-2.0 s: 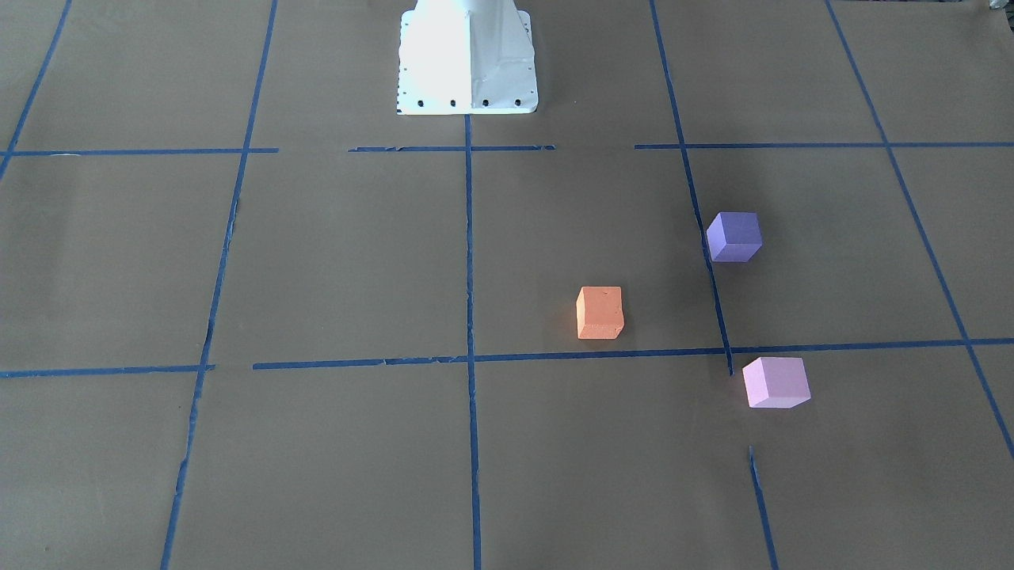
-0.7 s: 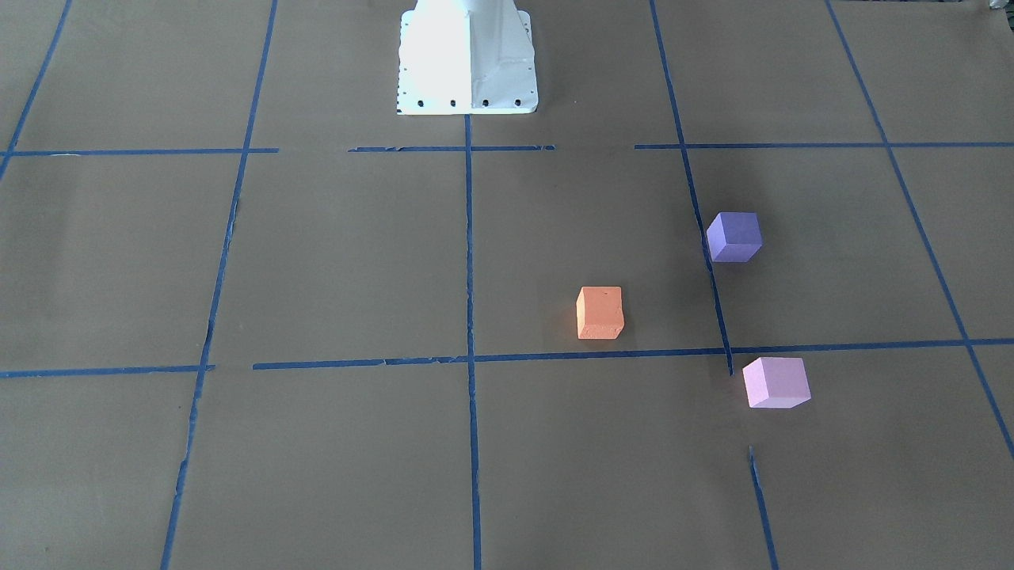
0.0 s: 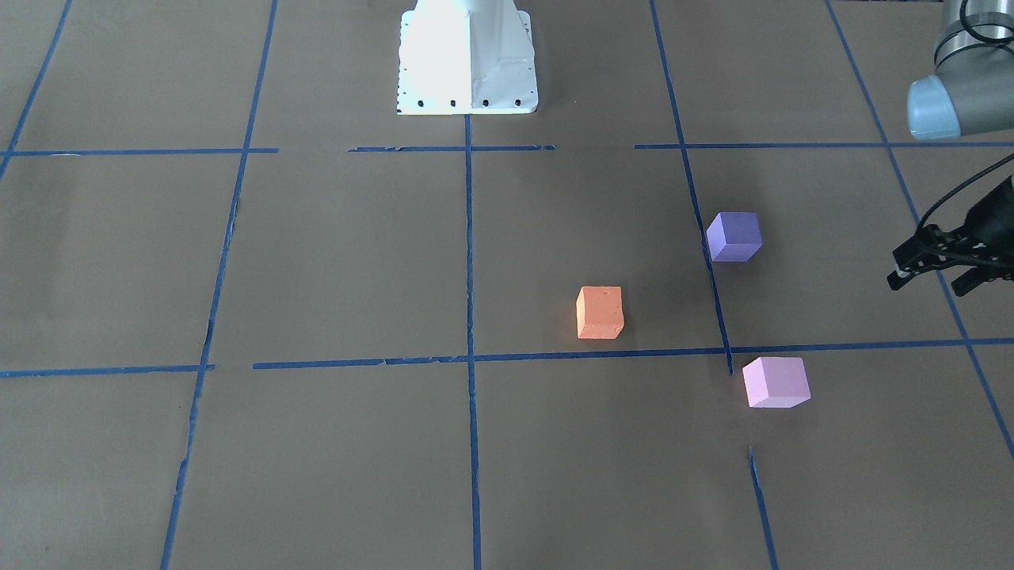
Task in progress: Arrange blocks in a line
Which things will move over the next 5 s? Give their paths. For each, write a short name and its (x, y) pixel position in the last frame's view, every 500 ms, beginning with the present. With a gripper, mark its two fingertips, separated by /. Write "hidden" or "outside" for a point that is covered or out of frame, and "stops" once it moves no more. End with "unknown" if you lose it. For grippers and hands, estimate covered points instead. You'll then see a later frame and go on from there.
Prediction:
orange block: (599, 312) (599, 312) (599, 312) (599, 312) (599, 312) (599, 312) (599, 312) (599, 312) (661, 307) (727, 302) (764, 301)
robot's left gripper: (955, 291)/(895, 284) (793, 305)/(735, 300) (656, 292)/(599, 290) (628, 281)/(572, 280) (634, 291)/(577, 289) (634, 308)/(577, 306) (628, 318)/(572, 316) (624, 322)/(578, 321) (624, 321)/(591, 319) (723, 314)/(686, 311) (795, 302)/(762, 300)

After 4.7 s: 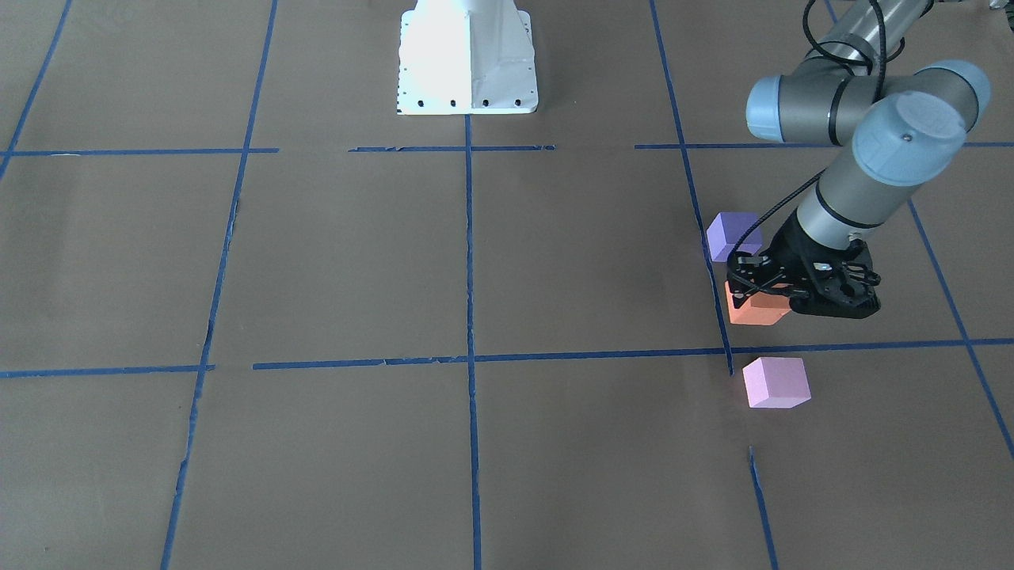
orange block: (757, 299) (769, 303) (777, 307) (753, 306) stops
robot's left gripper: (771, 307)/(736, 303) (798, 306)/(766, 305) (790, 316)/(759, 315) (763, 315)/(733, 314) (763, 315)/(733, 314) (766, 314)/(736, 314) (774, 313)/(731, 312) (782, 309)/(730, 307) (824, 289)/(769, 287) (903, 279)/(841, 275) outside/(984, 266)

